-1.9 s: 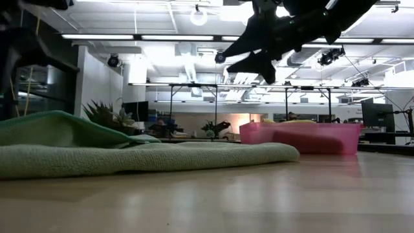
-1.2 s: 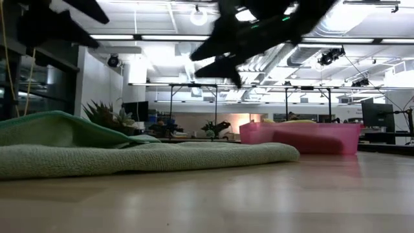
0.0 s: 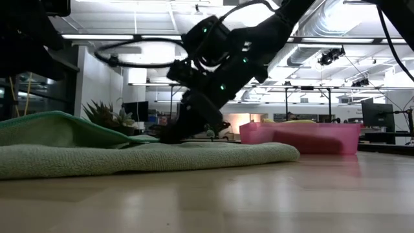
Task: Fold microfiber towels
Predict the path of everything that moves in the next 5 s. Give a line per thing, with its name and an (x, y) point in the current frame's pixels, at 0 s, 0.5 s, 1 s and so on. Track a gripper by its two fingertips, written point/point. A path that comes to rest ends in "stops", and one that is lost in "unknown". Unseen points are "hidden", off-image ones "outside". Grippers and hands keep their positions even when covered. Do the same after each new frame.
green microfiber towel: (129, 150) (127, 150) (145, 141) (191, 131) (233, 127) (245, 134) (245, 136) (244, 135) (244, 130) (245, 122) (239, 107)
robot's left gripper: (63, 78)/(62, 51) (61, 82)/(60, 57) (52, 76)/(48, 49) (105, 78)/(106, 73) (162, 59)/(163, 55) (198, 87)/(195, 78) (232, 121)/(237, 116) (230, 121)/(231, 117) (228, 136)/(229, 129) (234, 135)/(234, 133) (208, 37)/(208, 37)
robot's right gripper: (162, 144)/(163, 140) (143, 148)/(147, 143) (150, 115)/(151, 115) (210, 73)/(210, 73) outside (305, 84)/(305, 84) (290, 83)/(290, 83) (288, 82)/(288, 82) (284, 80)/(284, 80) (281, 78)/(281, 78) (286, 39)/(286, 39)

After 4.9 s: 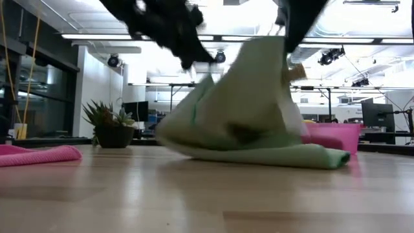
green microfiber towel: (246, 116) (213, 68) (189, 65) (180, 71) (192, 79) (202, 88) (206, 108) (210, 142) (215, 149) (215, 150) (215, 155)
robot's left gripper: (218, 68)/(218, 68) outside outside outside outside outside outside (93, 72)/(93, 72) (114, 100)/(114, 100) (118, 100)/(118, 100) (118, 102)/(120, 102)
robot's right gripper: (291, 57)/(291, 57) outside outside outside outside outside outside (332, 88)/(332, 88) (324, 112)/(324, 112) (317, 113)/(317, 113) (309, 114)/(310, 114)

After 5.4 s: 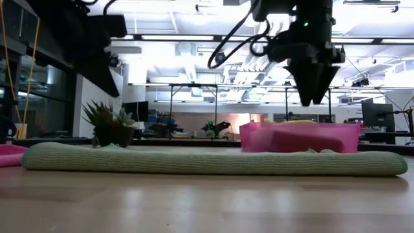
green microfiber towel: (213, 160) (213, 160) (213, 160) (213, 160) (213, 160) (215, 159) (219, 159) stops
robot's left gripper: (115, 97)/(117, 98) (116, 103)/(122, 93) (105, 134)/(117, 125) (103, 136)/(116, 127) (104, 136)/(116, 127) (102, 135)/(113, 127) (109, 131)/(118, 124) (98, 148)/(112, 141) (113, 151)/(127, 141) (122, 143)/(123, 143) (125, 136)/(125, 136)
robot's right gripper: (307, 107)/(317, 105) (336, 93)/(350, 106) (315, 126)/(334, 140) (301, 143)/(320, 158) (304, 150)/(310, 155) (302, 142)/(302, 142) stops

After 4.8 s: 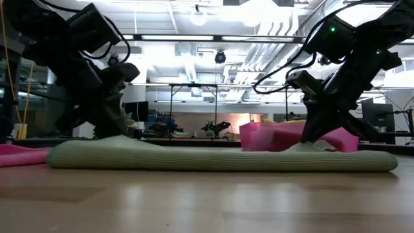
green microfiber towel: (220, 157) (219, 157) (219, 157) (219, 157) (219, 157) (219, 157) (219, 158) (219, 158) (219, 158) (212, 152) (210, 130)
robot's left gripper: (125, 136)/(125, 136) (123, 138)/(123, 138) (120, 139)/(122, 138) (118, 126)/(127, 119) (109, 87)/(106, 68) (86, 122)/(56, 123) (85, 158)/(55, 170) (73, 162)/(66, 165) (65, 166)/(65, 166) (7, 143)/(7, 143) (63, 98)/(63, 98)
robot's right gripper: (302, 143)/(302, 143) (300, 142)/(300, 142) (303, 144)/(303, 144) (289, 116)/(303, 130) (297, 48)/(302, 74) (336, 77)/(329, 93) (347, 122)/(335, 127) (397, 165)/(356, 158) (393, 182)/(370, 174) (411, 156)/(411, 156) (355, 104)/(355, 104)

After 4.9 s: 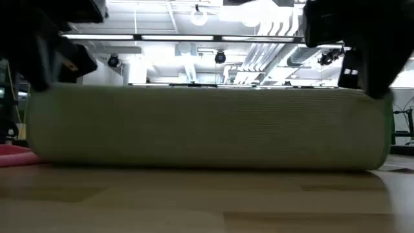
green microfiber towel: (210, 128) (213, 139) (215, 146) (215, 150) (215, 154) (215, 154) (215, 154) (215, 154) (215, 154) (216, 154) (241, 154)
robot's left gripper: (44, 93)/(44, 93) (104, 119)/(104, 119) (113, 127)/(113, 127) (113, 128)/(114, 128) (101, 126)/(98, 128) (115, 80)/(102, 71) (98, 119)/(77, 121) (102, 132)/(81, 140) (97, 154)/(74, 166) (96, 155)/(77, 166) (124, 157)/(123, 157)
robot's right gripper: (370, 101)/(370, 101) (325, 117)/(325, 117) (321, 122)/(321, 122) (319, 122)/(319, 122) (307, 118)/(314, 123) (321, 84)/(316, 95) (336, 113)/(322, 118) (347, 138)/(326, 137) (361, 169)/(339, 162) (349, 168)/(347, 168) (369, 170)/(369, 170)

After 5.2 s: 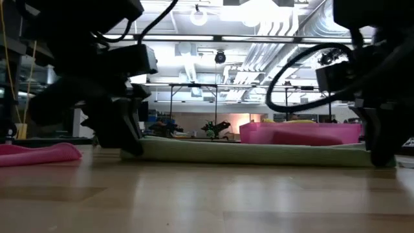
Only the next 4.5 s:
green microfiber towel: (257, 153) (260, 153) (265, 154) (267, 154) (269, 154) (271, 155) stops
robot's left gripper: (140, 154)/(139, 155) (136, 161)/(135, 162) (124, 149)/(113, 155) (114, 153)/(103, 156) (126, 164)/(126, 164) (131, 164)/(131, 164) (130, 164)/(130, 164) (132, 164)/(132, 164) stops
robot's right gripper: (383, 169)/(383, 169) (395, 169)/(395, 169) (400, 170)/(400, 170) (397, 170)/(397, 170) (397, 170)/(397, 170) (396, 163)/(390, 160) (398, 115)/(395, 118) (388, 132)/outside (373, 147)/(400, 164) (365, 147)/(392, 166)

